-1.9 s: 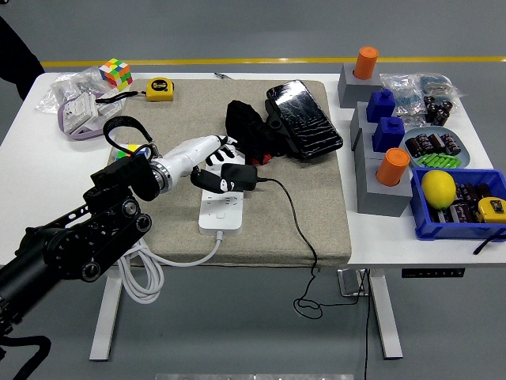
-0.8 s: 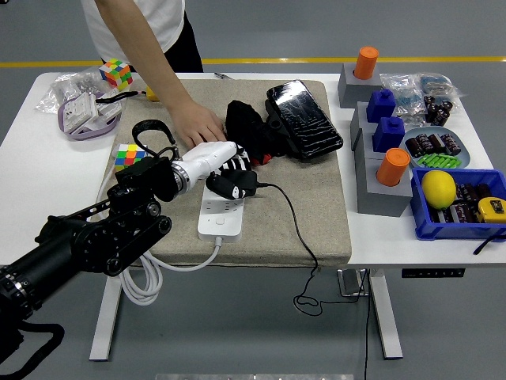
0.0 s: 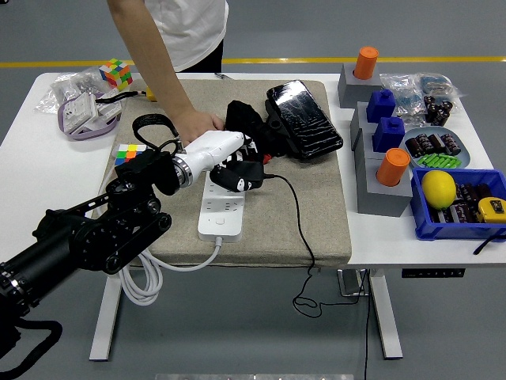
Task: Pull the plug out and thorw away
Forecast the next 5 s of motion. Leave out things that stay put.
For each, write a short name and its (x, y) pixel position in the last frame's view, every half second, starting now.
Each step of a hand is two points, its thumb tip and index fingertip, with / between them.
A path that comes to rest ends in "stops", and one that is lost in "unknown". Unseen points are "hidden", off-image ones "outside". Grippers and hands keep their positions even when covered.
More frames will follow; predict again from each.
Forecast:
black power adapter plug: (245, 173) (285, 190) (281, 203) (285, 219) stops
white and black robot hand: (258, 184)/(259, 157) (296, 203)/(298, 174) (291, 215)/(293, 188) (285, 224)/(299, 158) (280, 196)/(273, 123) (222, 218)/(236, 174) (208, 237)/(226, 212) (204, 240)/(222, 218) (206, 232)/(222, 204) (211, 193)/(214, 148) (213, 171)/(194, 119)
human hand: (223, 127)/(227, 146) (224, 129)/(229, 151) (224, 129)/(229, 151) (224, 129)/(229, 151) (223, 129)/(229, 150) (224, 129)/(229, 151) (224, 129)/(229, 151) (224, 129)/(229, 151) (220, 117)/(224, 138) (205, 62)/(203, 78) (200, 36)/(210, 40)

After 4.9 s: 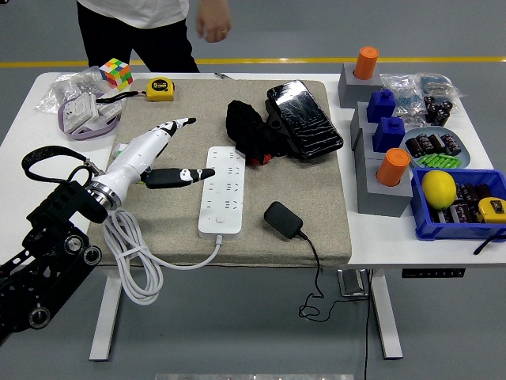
white and black robot hand: (214, 172)/(196, 120) (208, 169)/(187, 117) (206, 173)/(187, 116) (206, 173)/(188, 113) (208, 170)/(191, 111) (210, 173)/(193, 116) (208, 179)/(192, 123) stops

